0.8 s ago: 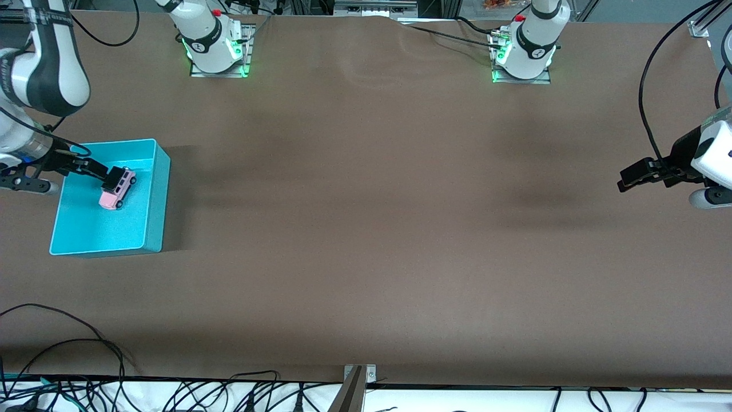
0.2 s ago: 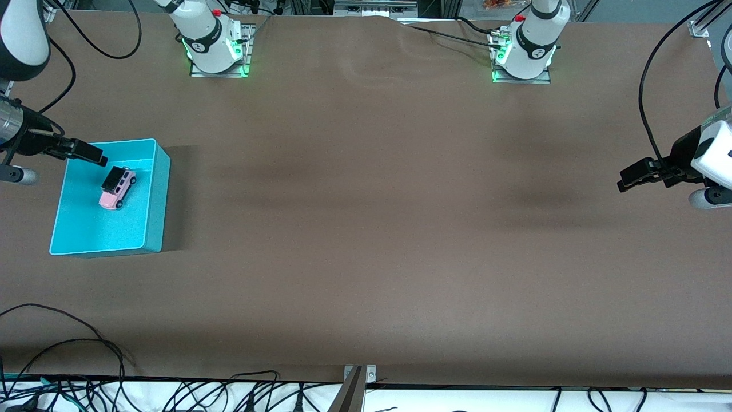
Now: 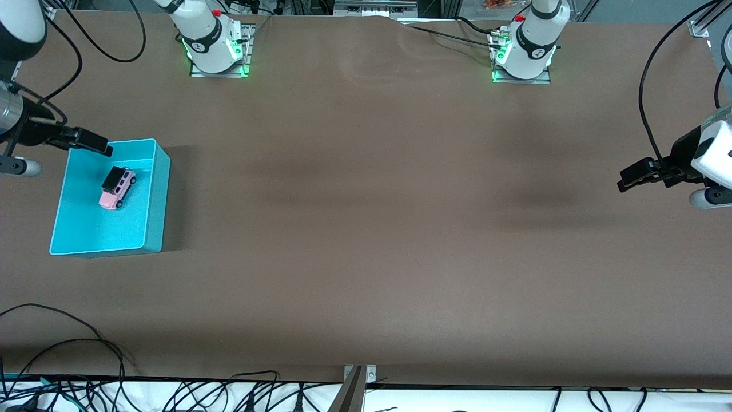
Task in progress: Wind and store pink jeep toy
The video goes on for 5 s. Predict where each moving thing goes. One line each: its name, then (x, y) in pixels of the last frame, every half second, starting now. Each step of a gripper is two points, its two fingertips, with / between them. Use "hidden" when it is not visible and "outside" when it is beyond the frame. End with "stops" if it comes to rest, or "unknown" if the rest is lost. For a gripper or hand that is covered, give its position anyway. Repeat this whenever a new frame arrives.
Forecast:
left gripper: (111, 156)/(113, 149) (146, 138)/(150, 133) (132, 133)/(134, 126) (121, 133)/(124, 125) (112, 136)/(115, 128) (111, 142)/(113, 134) stops
right gripper: (621, 192)/(618, 183) (622, 193)/(619, 184) (623, 195)/(620, 185) (610, 193)/(607, 184) stops

